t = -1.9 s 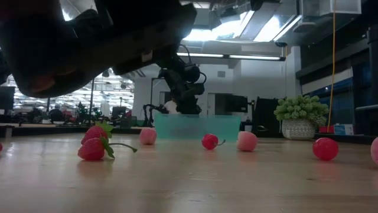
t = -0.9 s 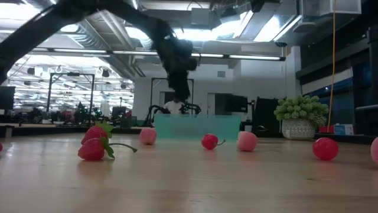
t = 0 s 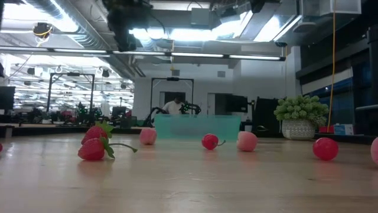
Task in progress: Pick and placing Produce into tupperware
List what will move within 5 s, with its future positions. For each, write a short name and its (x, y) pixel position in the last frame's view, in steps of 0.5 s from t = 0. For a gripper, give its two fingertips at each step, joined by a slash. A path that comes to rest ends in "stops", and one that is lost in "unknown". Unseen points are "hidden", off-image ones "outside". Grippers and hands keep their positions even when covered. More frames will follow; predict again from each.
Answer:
pink toy peach: (247, 141) (247, 141) (247, 141) (247, 141) (247, 141) (247, 141) (247, 141) (247, 141) (233, 123) (208, 82) (207, 88)
robot's left gripper: (126, 50)/(124, 44) (108, 41)/(105, 36) (114, 45)/(108, 35) (112, 35)/(99, 21) (113, 24)/(98, 9) (120, 24)/(106, 10) (121, 26)/(108, 13) (121, 26)/(108, 13) (125, 22)/(112, 10) stops
robot's right gripper: outside outside/(224, 8) outside/(221, 24) (236, 32)/(235, 56) (242, 89)/(240, 104) (251, 139)/(248, 142) (246, 145)/(242, 146) (244, 151)/(240, 150) (230, 139)/(230, 140) (196, 75)/(197, 75) (204, 87)/(208, 88)

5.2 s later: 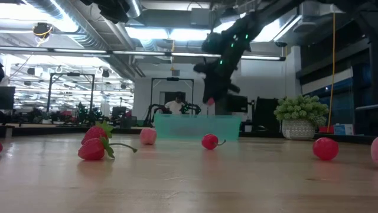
robot's right gripper: (204, 103)/(208, 105) (201, 120)/(205, 122) (197, 124)/(202, 126) (194, 116)/(203, 121) (204, 90)/(211, 94) (215, 45)/(220, 52) (238, 28)/(242, 38) (240, 45)/(243, 58) (237, 36)/(240, 54) (280, 30)/(284, 61) (311, 91)/(326, 104)

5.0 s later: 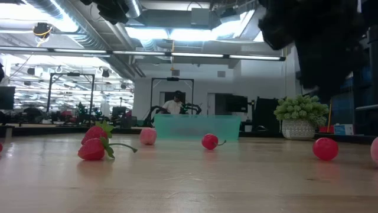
pink toy peach: (377, 151) (377, 151) (377, 151) hidden hidden hidden hidden (206, 74) (208, 95) hidden hidden
robot's right gripper: (311, 91)/(326, 104) (341, 121)/(362, 129) outside outside outside (376, 137)/outside (217, 65)/(224, 70) (202, 78)/(207, 80) (204, 108)/(210, 110) (203, 122)/(208, 124) (204, 125)/(209, 126)

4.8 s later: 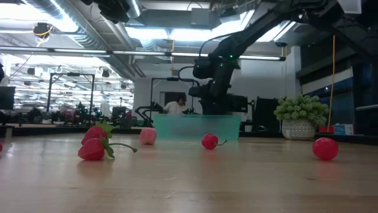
red toy cherry: (325, 149) (325, 149) (325, 149) (325, 149) (325, 149) (325, 149) (325, 149) (325, 149) (325, 149) (325, 149) (269, 149)
robot's right gripper: (204, 124)/(209, 126) (203, 124)/(209, 126) (201, 122)/(210, 125) (202, 83)/(211, 88) (224, 56)/(230, 62) (261, 41)/(268, 51) (279, 35)/(293, 46) (291, 77)/(325, 79) (303, 106)/(340, 99) (331, 110)/(362, 98) (289, 134)/(329, 142)

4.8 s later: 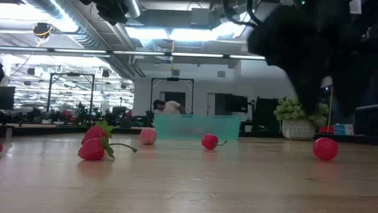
red toy cherry: (325, 149) (185, 149) (129, 150) (122, 150) (126, 150) (130, 150) (135, 150) (132, 150) (130, 150) (126, 150) (124, 150)
red toy cherry: (210, 141) (210, 141) (210, 141) (210, 141) (210, 141) (210, 141) (211, 141) (211, 141) (211, 138) (196, 107) (193, 92)
robot's right gripper: (313, 118)/(349, 119) (283, 137)/(323, 146) (252, 128)/(290, 141) (206, 114)/(234, 128) (190, 120)/(213, 130) (194, 141)/(215, 146) (198, 148)/(214, 151) (201, 150)/(211, 152) (201, 150)/(211, 152) (185, 107)/(193, 110) (183, 87)/(190, 89)

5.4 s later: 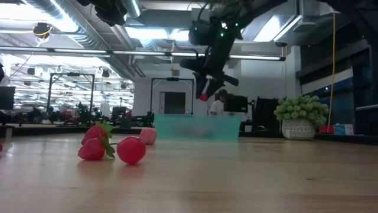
red toy cherry: (203, 97) (209, 102) (214, 104) hidden hidden hidden hidden hidden hidden hidden hidden
robot's left gripper: (122, 24)/(110, 11) (122, 24)/(109, 11) (123, 24)/(110, 10) (127, 20)/(115, 6) (127, 20)/(115, 6) (127, 20)/(115, 6) (120, 26)/(108, 12) (111, 33)/(99, 18) (88, 54)/(72, 36) (90, 73)/(79, 62) (76, 87)/(62, 78)
robot's right gripper: (197, 99)/(203, 100) (201, 104)/(208, 106) (210, 107)/(215, 108) (209, 123)/(214, 124) (207, 130)/(213, 131) (203, 111)/(211, 113) (218, 81)/(225, 83) (223, 48)/(230, 53) (210, 37)/(218, 43) (209, 37)/(217, 43) (225, 41)/(233, 46)

